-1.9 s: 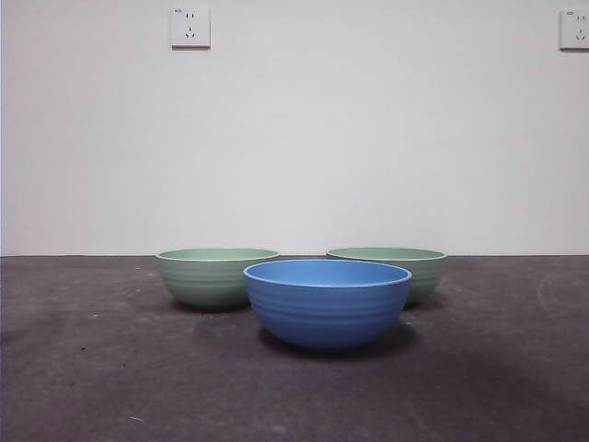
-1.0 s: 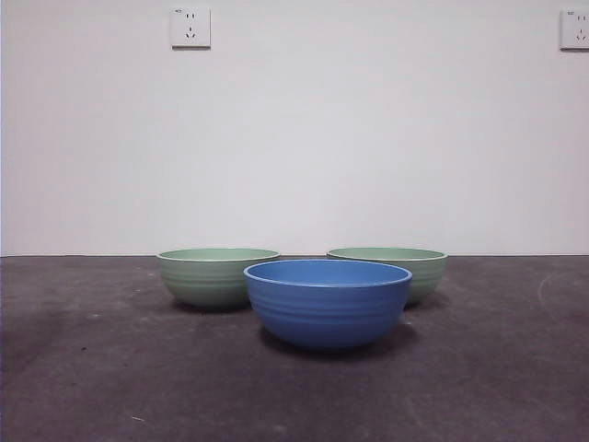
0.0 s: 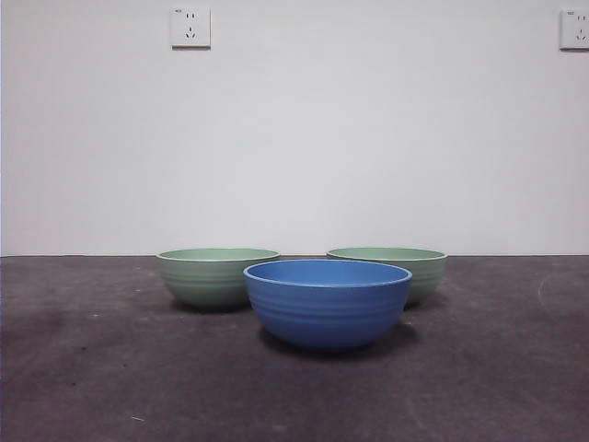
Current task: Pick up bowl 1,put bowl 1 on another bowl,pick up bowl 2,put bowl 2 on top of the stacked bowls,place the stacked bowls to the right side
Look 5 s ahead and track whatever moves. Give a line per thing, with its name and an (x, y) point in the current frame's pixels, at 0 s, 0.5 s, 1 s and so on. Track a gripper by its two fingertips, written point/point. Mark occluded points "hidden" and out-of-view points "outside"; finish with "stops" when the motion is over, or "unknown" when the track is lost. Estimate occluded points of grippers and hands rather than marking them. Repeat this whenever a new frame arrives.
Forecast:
green bowl: (387, 276) (387, 276) (387, 276) (386, 275) (387, 235) (348, 235) (326, 260) (330, 284) stops
left gripper: outside outside outside outside outside outside outside outside (35, 128)/(98, 76) (118, 185)/(185, 160) (133, 270)/(199, 256)
right gripper: outside (480, 90)/(563, 138) (419, 203)/(488, 233) (429, 256)/(450, 264) (434, 229)/(444, 231) (400, 220)/(412, 221) (381, 239)/(394, 238) (373, 256)/(405, 257) (381, 95)/(422, 110) outside outside

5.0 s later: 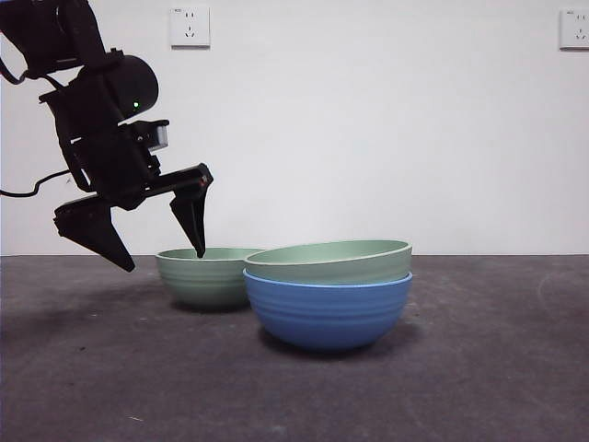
green bowl: (329, 284) (329, 284) (329, 284) (329, 284) (329, 284) (329, 284) (329, 284) (329, 284) (324, 285) (337, 248) (421, 224)
green bowl: (217, 279) (217, 278) (219, 234) (307, 171) (320, 238) (326, 265) (326, 265) (326, 265) (323, 265) (335, 227) (421, 206)
blue bowl: (328, 304) (328, 304) (328, 304) (328, 304) (328, 304) (328, 304) (328, 304) (328, 304) (324, 305) (336, 268) (420, 242)
left gripper: (132, 270)/(201, 256) (157, 272)/(168, 266) (160, 227)/(172, 231) (235, 162)/(252, 164) (256, 216)/(280, 218) (257, 188)/(295, 179) outside outside outside outside outside
right gripper: outside outside outside outside outside outside (371, 188)/(465, 212) (373, 235)/(439, 262) (377, 270)/(413, 287) (390, 234)/(419, 243) (467, 218)/(493, 224)

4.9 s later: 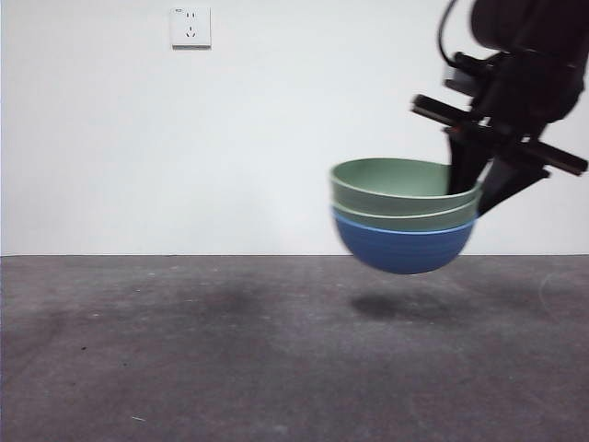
green bowl: (405, 216) (482, 253) (481, 261) (480, 266) stops
green bowl: (405, 199) (481, 235) (480, 245) (479, 252) stops
blue bowl: (404, 234) (482, 272) (481, 278) (480, 283) stops
right gripper: (451, 210)/(478, 216) (528, 248)/(553, 254) (520, 249)/(552, 264) (521, 217)/(559, 237) (558, 68)/(587, 84) outside outside outside outside outside outside

